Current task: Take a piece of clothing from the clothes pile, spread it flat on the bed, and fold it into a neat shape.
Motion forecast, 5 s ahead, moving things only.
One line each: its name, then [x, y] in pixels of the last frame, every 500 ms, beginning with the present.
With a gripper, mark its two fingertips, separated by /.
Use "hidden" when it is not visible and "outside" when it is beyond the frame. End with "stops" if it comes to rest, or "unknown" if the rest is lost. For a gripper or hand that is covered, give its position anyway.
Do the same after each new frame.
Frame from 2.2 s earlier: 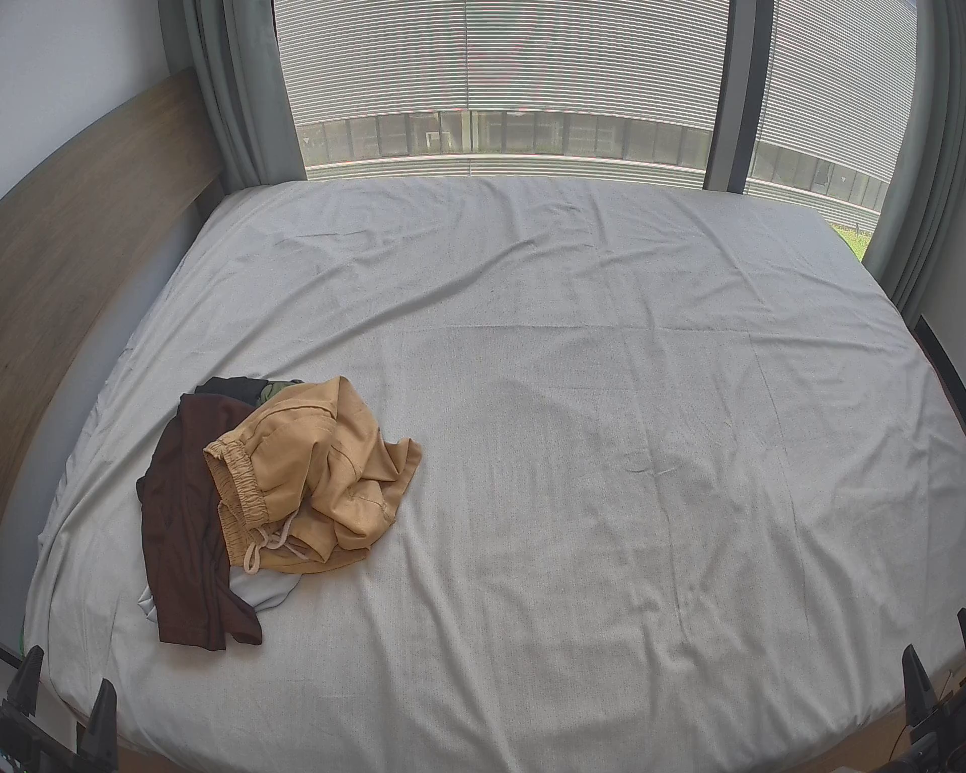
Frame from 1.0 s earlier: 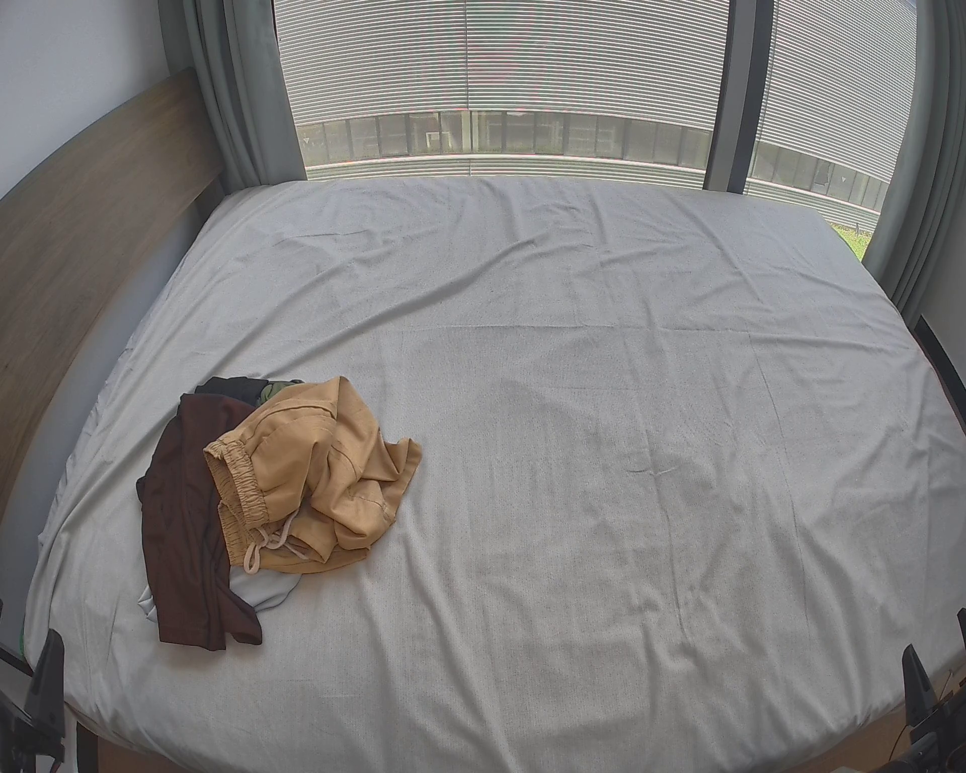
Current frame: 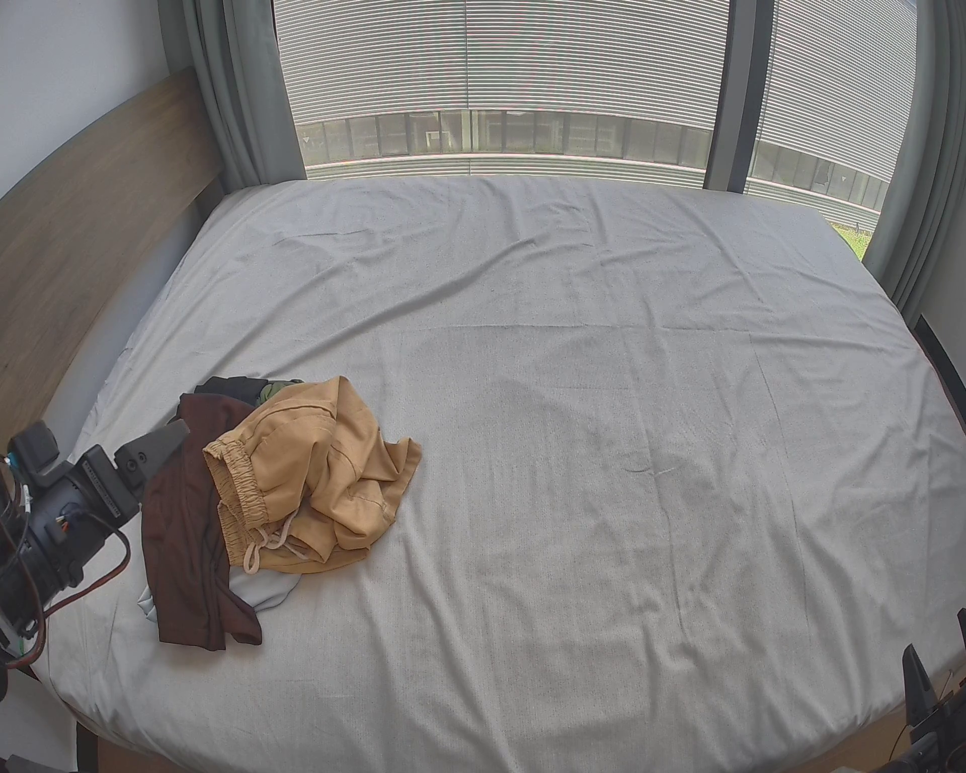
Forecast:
tan drawstring shorts: [309, 477] [309, 477] [309, 477] [309, 477] [309, 477] [309, 477] [323, 469] [339, 460] [356, 450] [381, 438] [405, 438]
robot's left gripper: [135, 465]/[181, 426] [166, 472]/[213, 430] [195, 487]/[239, 445] [217, 476]/[259, 432] [233, 462]/[273, 415] [242, 458]/[280, 410] [274, 435]/[276, 433] [293, 384]/[295, 380] [336, 327]/[339, 323] [365, 285]/[368, 282] [405, 279]/[407, 276]

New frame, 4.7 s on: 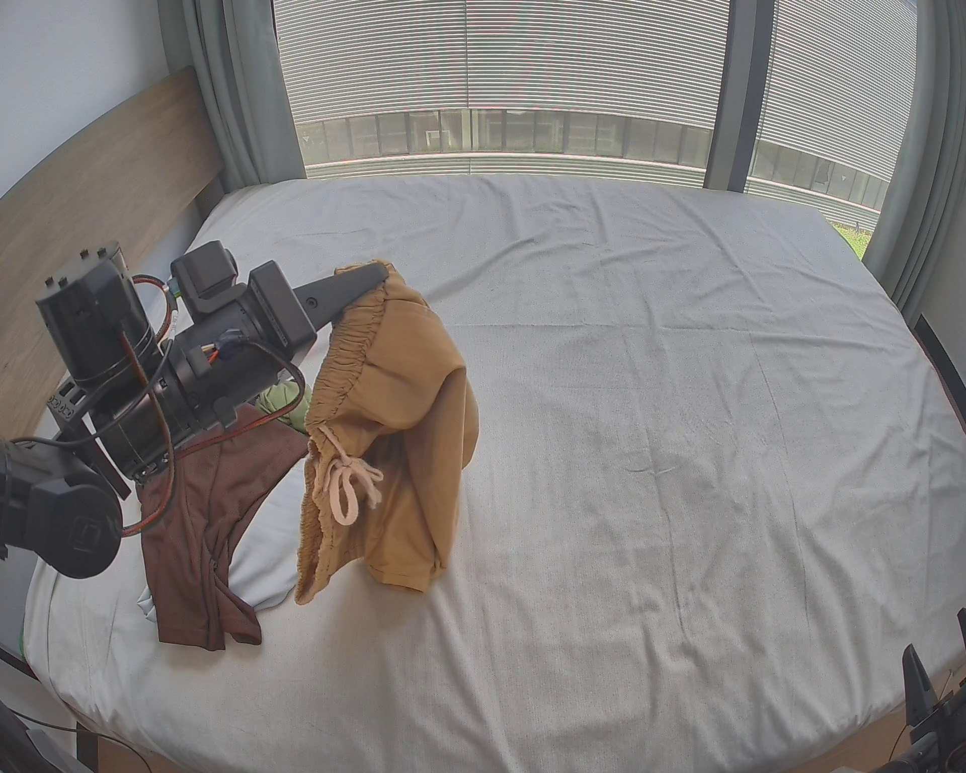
tan drawstring shorts: [389, 435] [415, 441] [461, 433] [478, 430] [484, 426] [496, 418] [489, 420] [480, 424] [482, 434] [481, 440] [487, 452]
robot's left gripper: [379, 271]/[381, 268] [417, 276]/[419, 274] [432, 203]/[433, 200] [447, 225]/[448, 222] [440, 217]/[441, 214] [472, 206]/[473, 204] [452, 212]/[453, 210] [441, 217]/[441, 215] [447, 242]/[449, 241] stops
robot's right gripper: [913, 642]/[963, 608] [913, 642]/[963, 608] [914, 641]/[963, 608] [962, 574]/outside [907, 471]/[935, 473] [827, 440]/[864, 453] [729, 452]/[773, 475] [659, 496]/[709, 517] [610, 526]/[662, 540] [587, 518]/[639, 531] [603, 505]/[608, 506]

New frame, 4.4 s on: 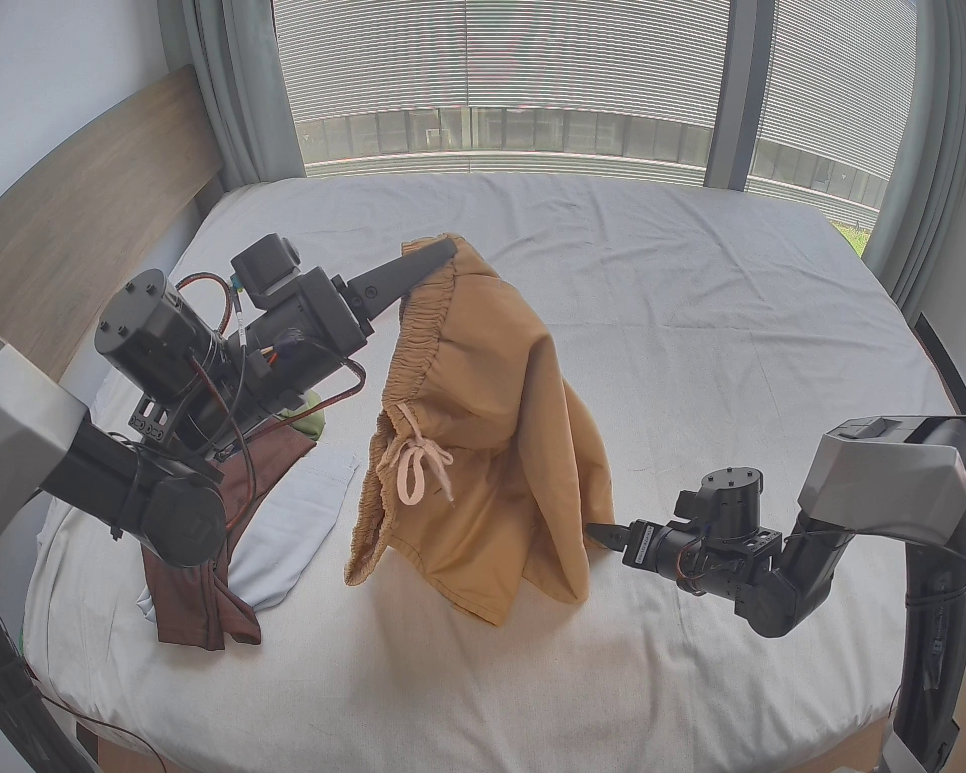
tan drawstring shorts: [480, 438] [486, 449] [492, 461] [498, 473] [500, 474] [501, 476] [500, 475] [496, 475] [492, 474] stops
robot's left gripper: [446, 245]/[447, 244] [446, 240]/[448, 238] [432, 242]/[433, 241] [400, 307]/[402, 306] [401, 324]/[403, 322] [401, 313]/[402, 311] stops
robot's right gripper: [590, 523]/[642, 536] [596, 506]/[614, 510] [629, 506]/[631, 507] [671, 502]/[673, 503] [664, 486]/[694, 494] [635, 500]/[684, 505] [601, 554]/[653, 553] [592, 549]/[642, 553] [579, 543]/[628, 551] [555, 539]/[602, 556] [559, 516]/[604, 536]

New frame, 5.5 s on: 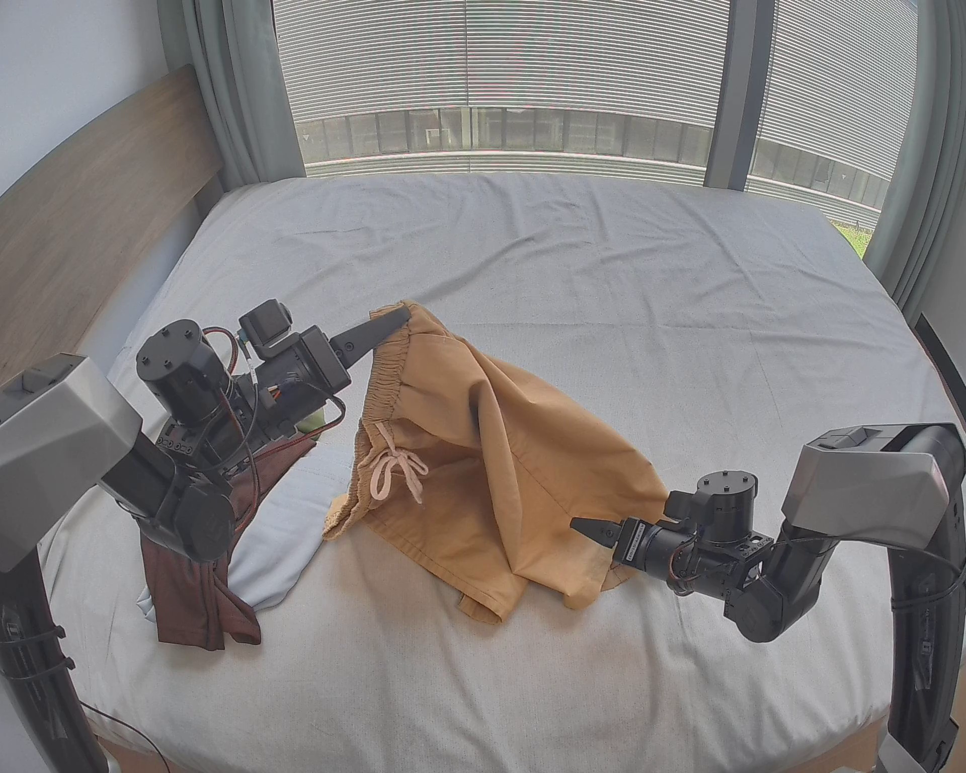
tan drawstring shorts: [492, 473] [489, 473] [488, 473] [488, 473] [488, 468] [488, 460] [488, 442] [491, 434] [498, 423] stops
robot's left gripper: [403, 313]/[404, 312] [403, 313]/[404, 312] [404, 313]/[405, 312] [403, 313]/[404, 312] [402, 312]/[404, 311] [395, 299]/[397, 298] [358, 274]/[359, 273] [338, 277]/[339, 275] [313, 282]/[314, 280] [283, 280]/[284, 278] [284, 301]/[285, 299]
robot's right gripper: [575, 517]/[620, 535] [570, 495]/[612, 518] [561, 498]/[601, 521] [580, 492]/[595, 501] [595, 496]/[597, 497] [624, 435]/[625, 437] [677, 382]/[678, 384] [708, 366]/[709, 368] [739, 339]/[740, 340] [753, 328]/[754, 329] [749, 327]/[750, 328]

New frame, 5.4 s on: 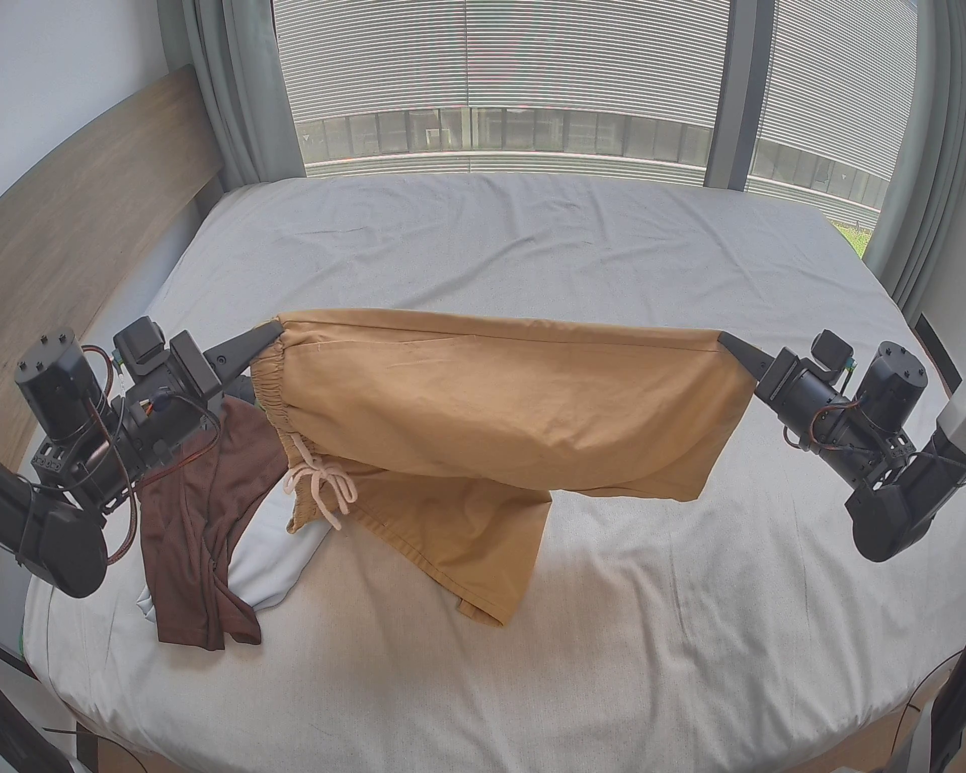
tan drawstring shorts: [485, 433] [481, 423] [486, 417] [491, 418] [496, 422] [497, 422] [495, 421] [486, 430] [473, 445] [474, 450] [477, 457]
robot's left gripper: [274, 329]/[275, 326] [272, 316]/[273, 313] [291, 301]/[292, 299] [313, 303]/[315, 300] [335, 308]/[337, 306] [345, 305]/[347, 303] [348, 306]/[350, 304] [345, 307]/[357, 293] [336, 319]/[365, 285] [316, 343]/[350, 308] [285, 357]/[326, 326]
robot's right gripper: [726, 332]/[727, 333] [720, 315]/[721, 317] [704, 304]/[706, 305] [693, 306]/[694, 307] [678, 310]/[680, 311] [668, 306]/[669, 307] [660, 298]/[662, 299] [652, 307]/[659, 312] [653, 302]/[685, 326] [636, 330]/[673, 350] [600, 405]/[643, 418]

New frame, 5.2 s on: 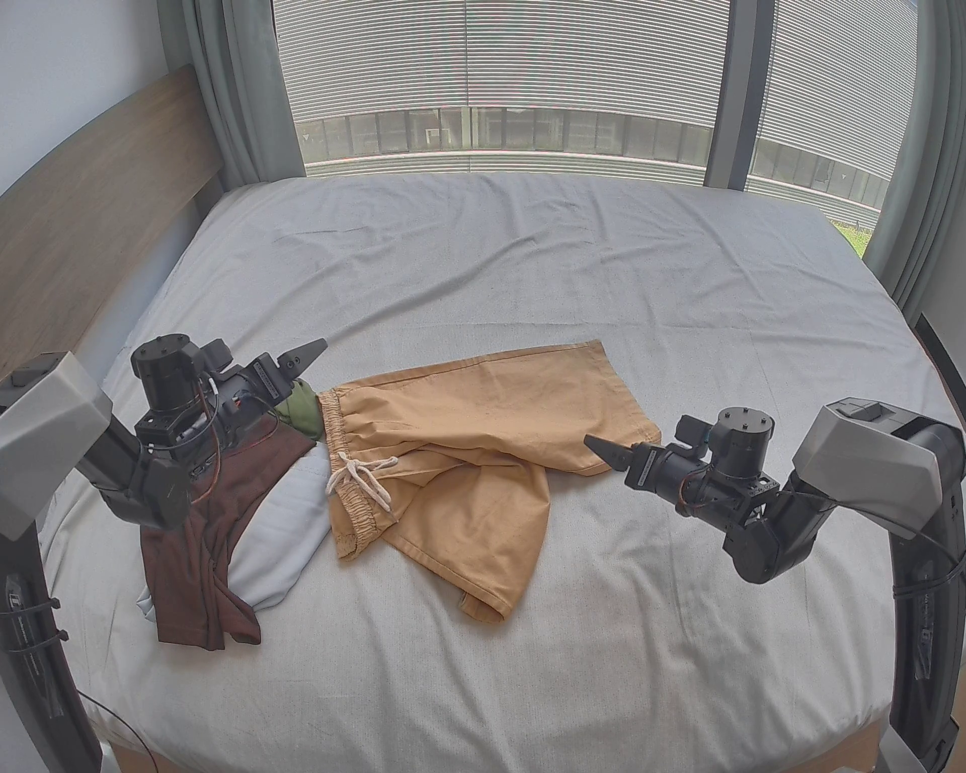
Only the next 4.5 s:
robot's left gripper: [281, 373]/[322, 343] [277, 407]/[316, 390] [288, 444]/[333, 443] [291, 449]/[337, 447] [295, 449]/[341, 448] [299, 453]/[345, 452] [301, 454]/[346, 453] stops
robot's right gripper: [590, 433]/[634, 442] [558, 495]/[606, 498] [526, 531]/[575, 535] [501, 549]/[550, 554] [515, 550]/[521, 551] [536, 553]/[539, 553] [561, 546]/[564, 547] [516, 549]/[564, 558] [492, 550]/[541, 559] [519, 561]/[521, 561]

